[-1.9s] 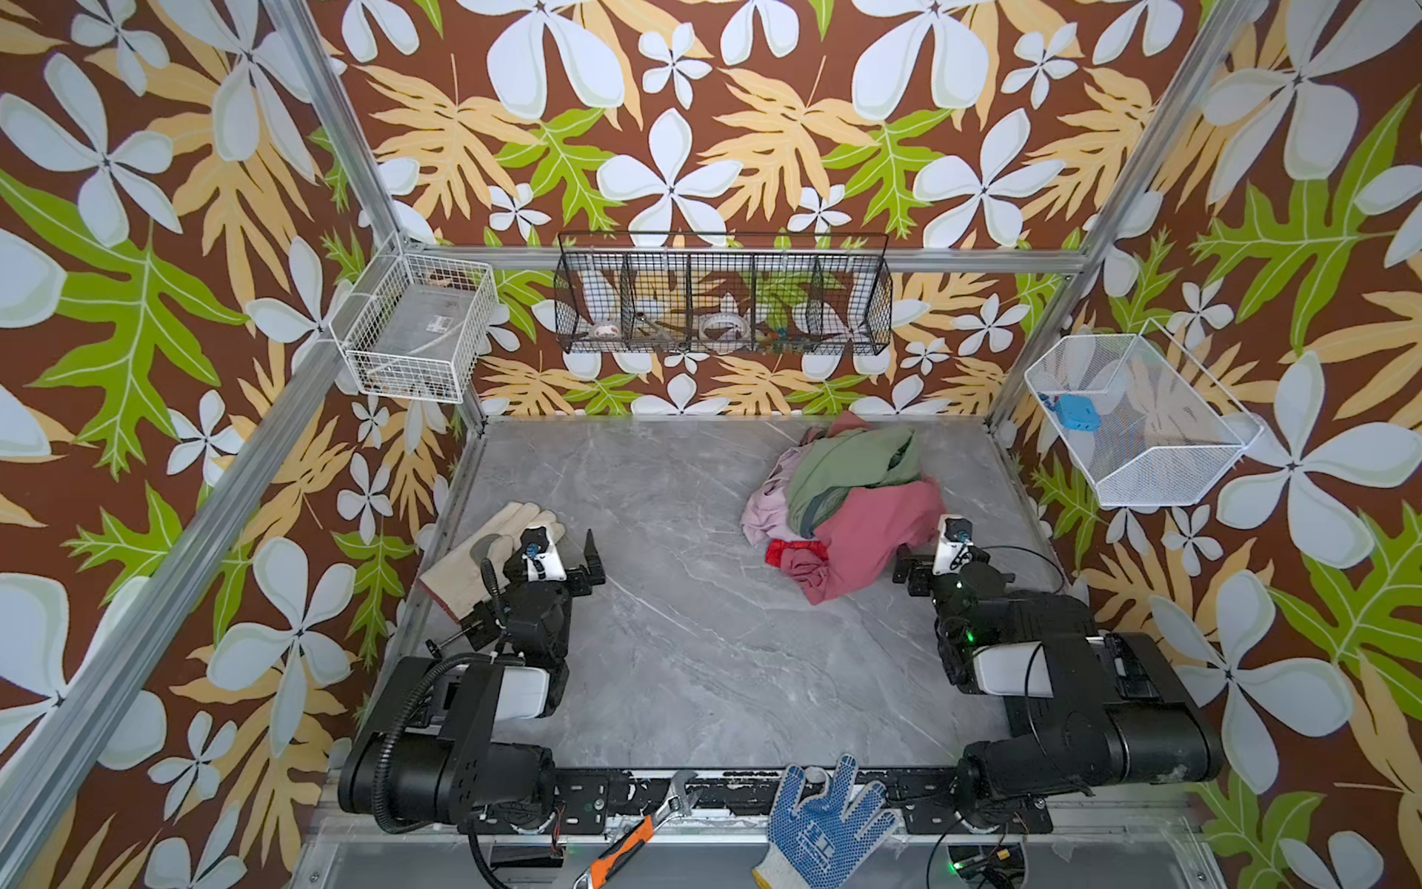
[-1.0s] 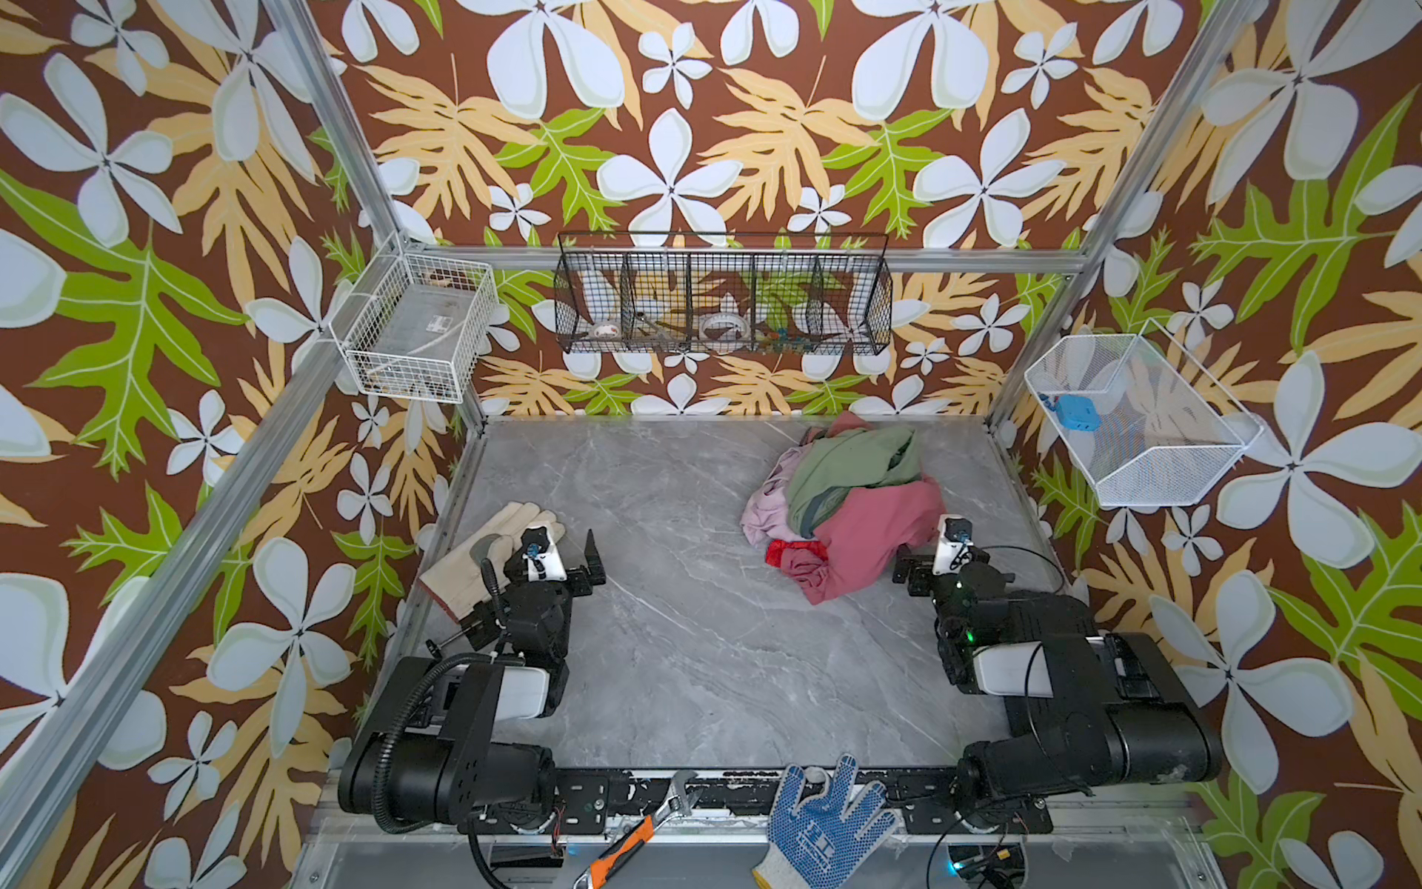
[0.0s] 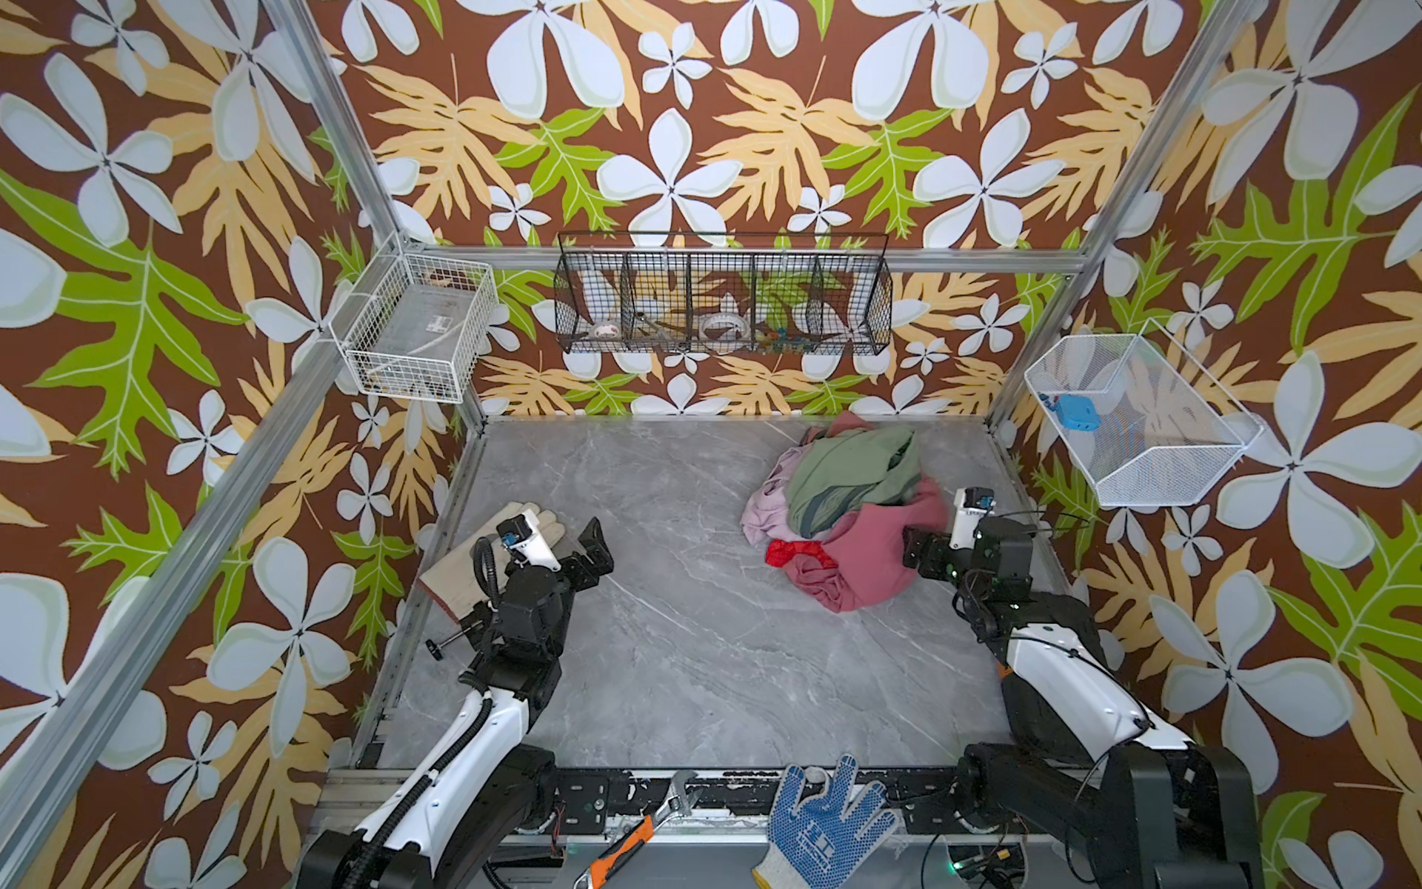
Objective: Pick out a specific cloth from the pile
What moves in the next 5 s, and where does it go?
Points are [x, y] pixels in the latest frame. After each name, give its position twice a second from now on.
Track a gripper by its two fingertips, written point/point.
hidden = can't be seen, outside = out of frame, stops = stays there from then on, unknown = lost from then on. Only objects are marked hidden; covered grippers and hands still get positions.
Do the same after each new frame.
dusty pink cloth: [871, 549] [878, 576] [875, 578] [874, 579] [875, 572] [872, 553] [867, 540] [858, 539] [851, 545] [851, 554] [830, 549]
robot's left gripper: [543, 540]/[595, 521] [555, 567]/[604, 546] [572, 576]/[620, 556] [579, 578]/[628, 560] [581, 583]/[630, 565] [587, 580]/[637, 564] [634, 563]/[682, 559] [762, 518]/[797, 540] [805, 492]/[841, 513] [845, 508]/[849, 510] [833, 480]/[837, 482]
robot's right gripper: [905, 530]/[954, 538] [908, 548]/[949, 565] [894, 572]/[929, 590] [895, 580]/[912, 588] [907, 559]/[909, 560] [911, 516]/[913, 517] [896, 475]/[898, 475] [847, 483]/[848, 483] [846, 490]/[848, 490] [863, 499]/[865, 499] [917, 508]/[969, 527]

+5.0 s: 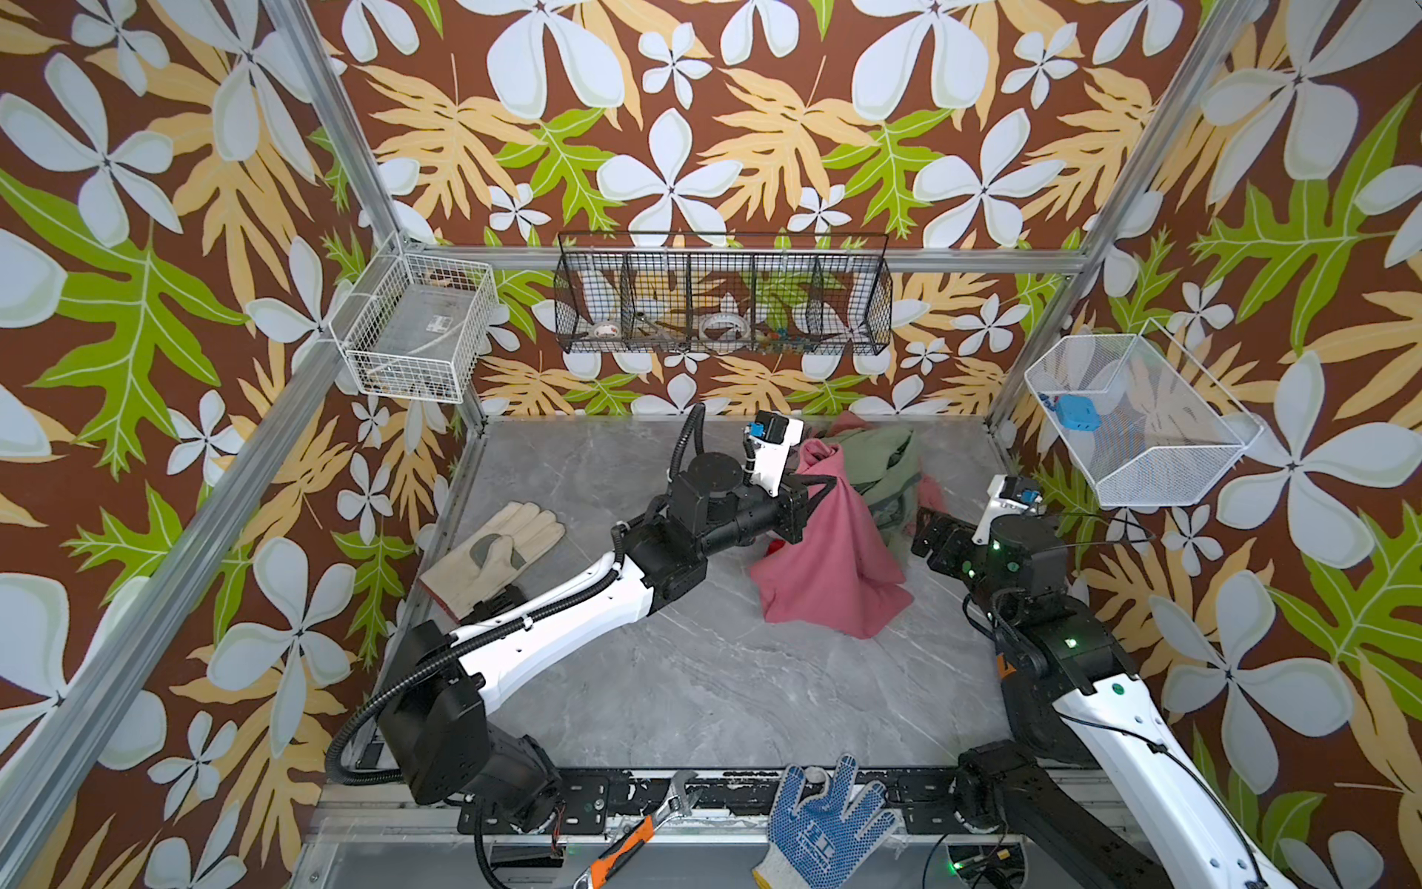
dusty pink cloth: [829, 549] [764, 547] [685, 558] [649, 562] [622, 553] [627, 556] [638, 560] [649, 567] stops
robot's left gripper: [831, 478]/[835, 480] [757, 473]/[761, 475] [647, 483]/[651, 484] [596, 486]/[601, 486] [575, 471]/[579, 471] [608, 488]/[612, 488] [659, 502]/[662, 501] [682, 528]/[685, 527] [659, 566]/[663, 565] [634, 587]/[646, 582] [605, 564]/[650, 550]
robot's right gripper: [920, 510]/[973, 529] [913, 531]/[968, 550] [907, 536]/[959, 553] [906, 538]/[956, 555] [906, 543]/[956, 559] [903, 545]/[950, 560] [899, 541]/[941, 556] [894, 540]/[933, 555] stops

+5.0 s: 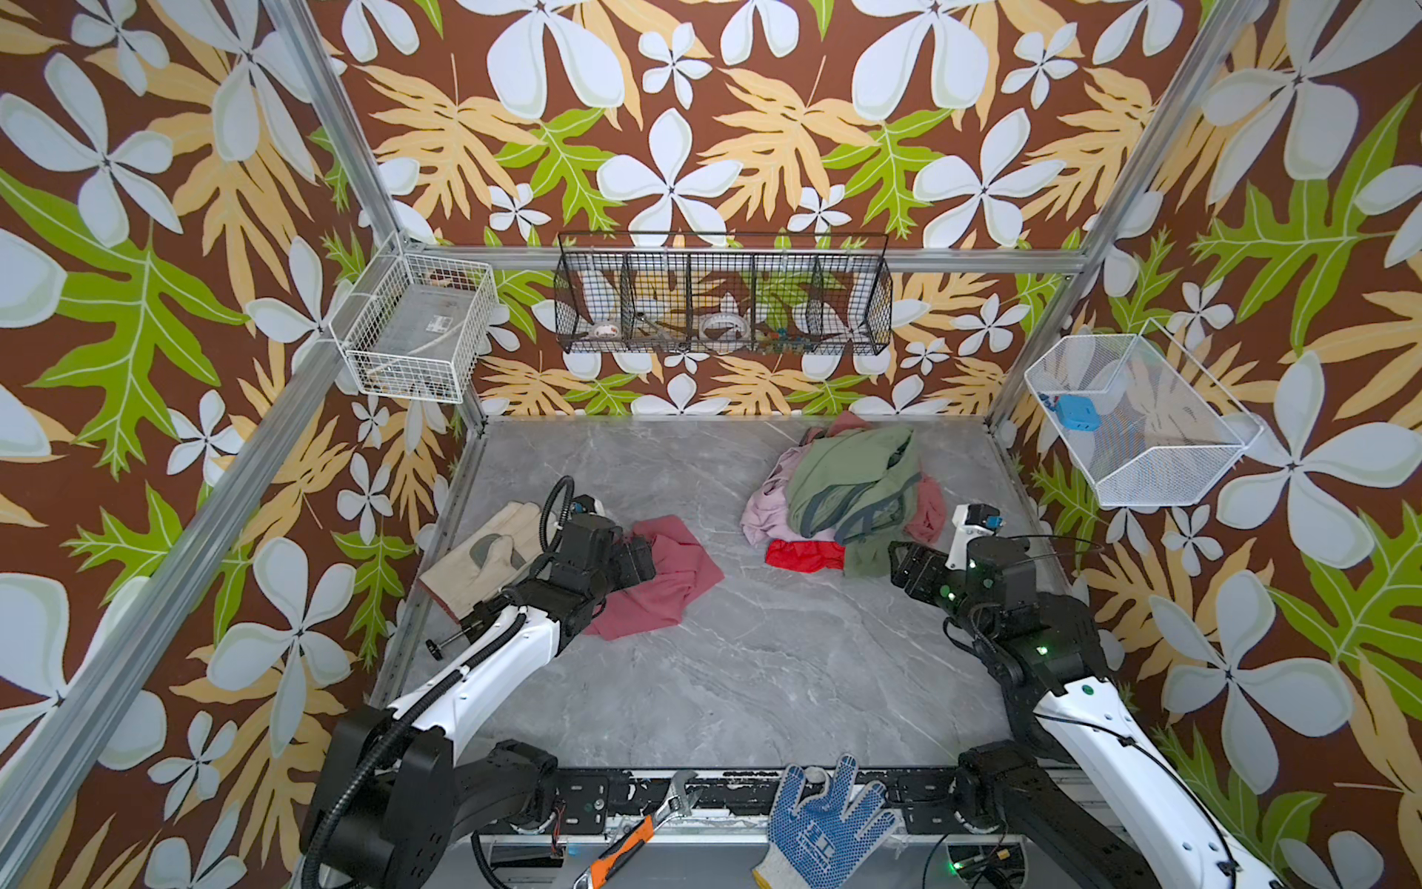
dusty pink cloth: [651, 573] [651, 573] [651, 573] [646, 561] [633, 532] [623, 506] stops
robot's left gripper: [601, 562]/[649, 548] [590, 587]/[643, 573] [615, 578]/[664, 568] [630, 567]/[645, 564] [619, 525]/[628, 523] [612, 496]/[621, 495] [620, 501]/[630, 501] [596, 500]/[644, 494] [583, 506]/[634, 495] [554, 529]/[606, 512] [530, 543]/[586, 523]
robot's right gripper: [891, 545]/[929, 560] [889, 545]/[929, 559] [895, 546]/[936, 561] [893, 547]/[935, 560] [898, 546]/[941, 560] [904, 542]/[948, 557] [901, 546]/[945, 561] [898, 546]/[943, 560] [907, 551]/[967, 558] [911, 561]/[969, 565] [929, 542]/[981, 550]

